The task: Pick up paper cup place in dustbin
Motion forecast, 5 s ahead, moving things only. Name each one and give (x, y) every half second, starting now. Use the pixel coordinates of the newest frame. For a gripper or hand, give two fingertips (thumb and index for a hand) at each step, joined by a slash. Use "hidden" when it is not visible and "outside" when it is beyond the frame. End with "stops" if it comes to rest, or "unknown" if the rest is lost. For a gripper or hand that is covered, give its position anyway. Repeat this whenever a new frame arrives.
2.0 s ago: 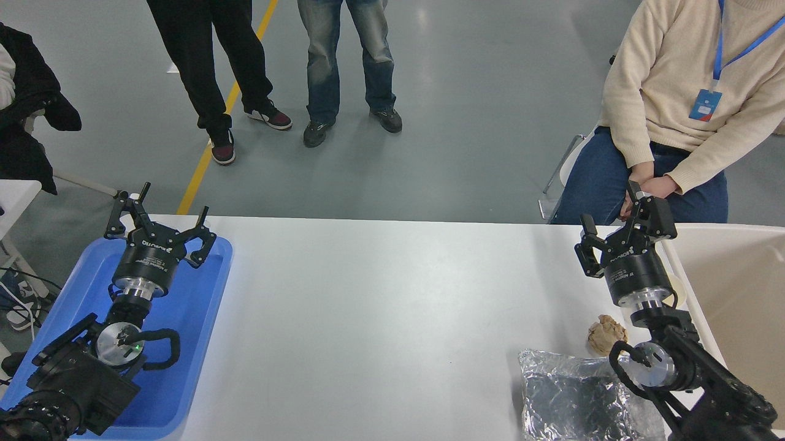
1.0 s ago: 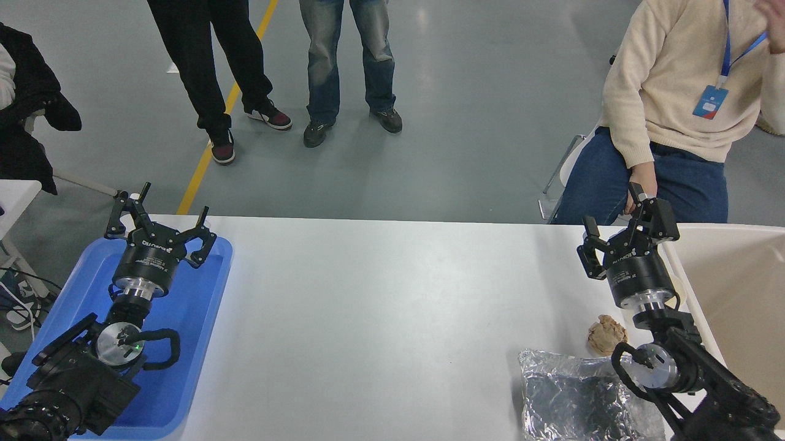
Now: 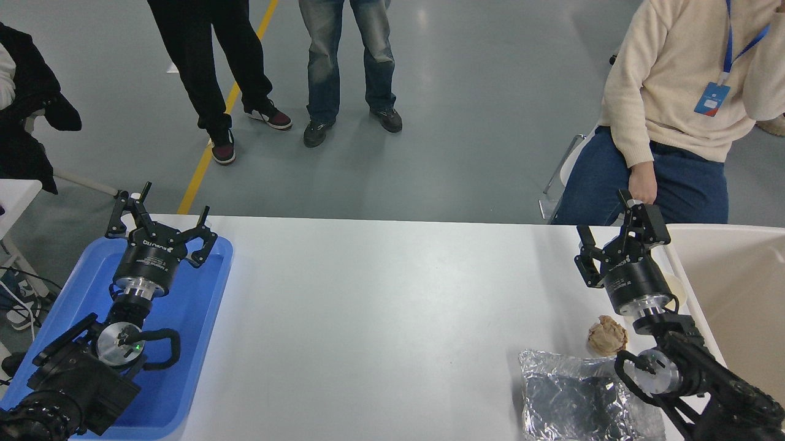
human hand on the right: outside outside outside outside outside (753, 21)/(775, 2) outside (654, 184)/(642, 205) stops
robot's right gripper: (612, 193)/(578, 226) (604, 195)/(593, 235) (613, 234)/(638, 264) (625, 258)/(669, 280) (609, 287)/(667, 292) (599, 245)/(661, 241) (634, 216)/(700, 214) (656, 235)/(724, 237) (662, 241)/(724, 249) (662, 272)/(718, 279) (660, 284)/(712, 295)

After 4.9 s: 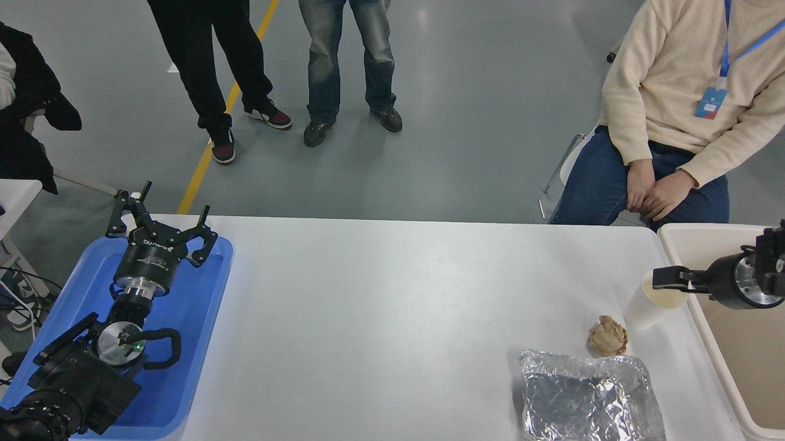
white paper cup: (655, 299) (655, 299) (655, 299) (660, 297) (668, 294) (675, 291) (699, 253) (751, 200) (778, 191) hidden hidden
robot's right gripper: (659, 284)/(712, 295) (660, 282)/(711, 295) (674, 296)/(677, 297) (682, 299)/(682, 299) (693, 294)/(693, 294) (701, 296)/(701, 296) (730, 247)/(730, 247) outside outside outside outside

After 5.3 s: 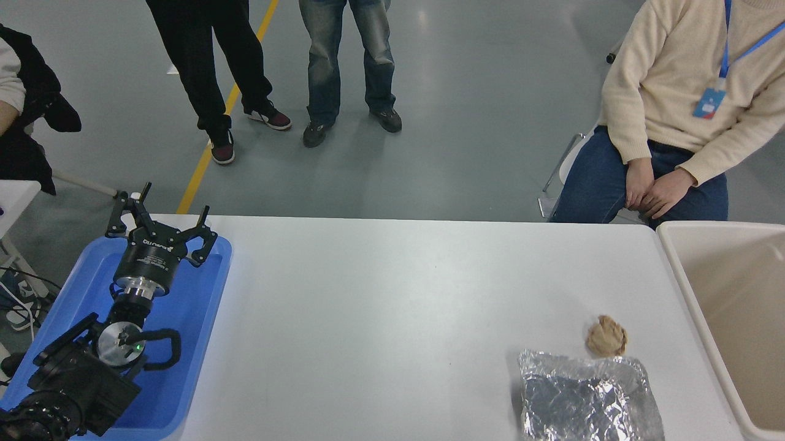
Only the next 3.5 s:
robot's right gripper: outside outside outside outside outside outside outside (771, 212)/outside

